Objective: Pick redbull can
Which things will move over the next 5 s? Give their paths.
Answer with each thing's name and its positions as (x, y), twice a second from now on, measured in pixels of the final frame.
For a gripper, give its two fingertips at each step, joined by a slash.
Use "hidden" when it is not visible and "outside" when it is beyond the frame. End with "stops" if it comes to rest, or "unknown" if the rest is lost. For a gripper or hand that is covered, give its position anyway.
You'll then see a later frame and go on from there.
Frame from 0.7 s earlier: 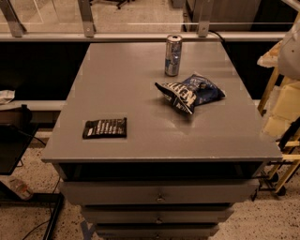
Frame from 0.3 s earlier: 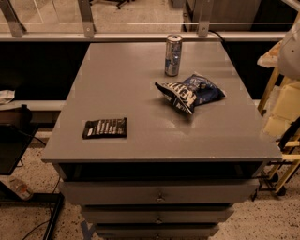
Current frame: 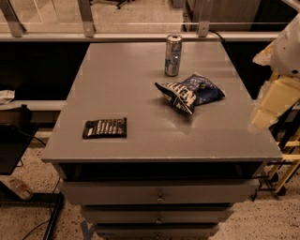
robot gripper: (251, 129)/(254, 60) (223, 93)/(241, 42) (213, 78)/(236, 34) (206, 75)/(232, 33) (192, 73)/(220, 34) (176, 66)/(204, 33) (161, 60)/(188, 33) (158, 58)/(182, 35) (156, 57)/(178, 37) (156, 55)/(175, 38) (161, 50)/(173, 39)

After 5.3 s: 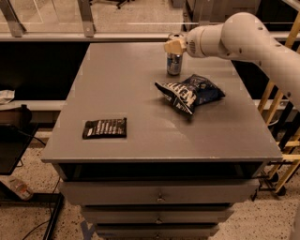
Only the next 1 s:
silver and blue Red Bull can: (175, 54) (176, 49) (178, 45)
robot gripper: (165, 47)/(172, 40) (166, 42)/(173, 35) (168, 37)/(175, 30)

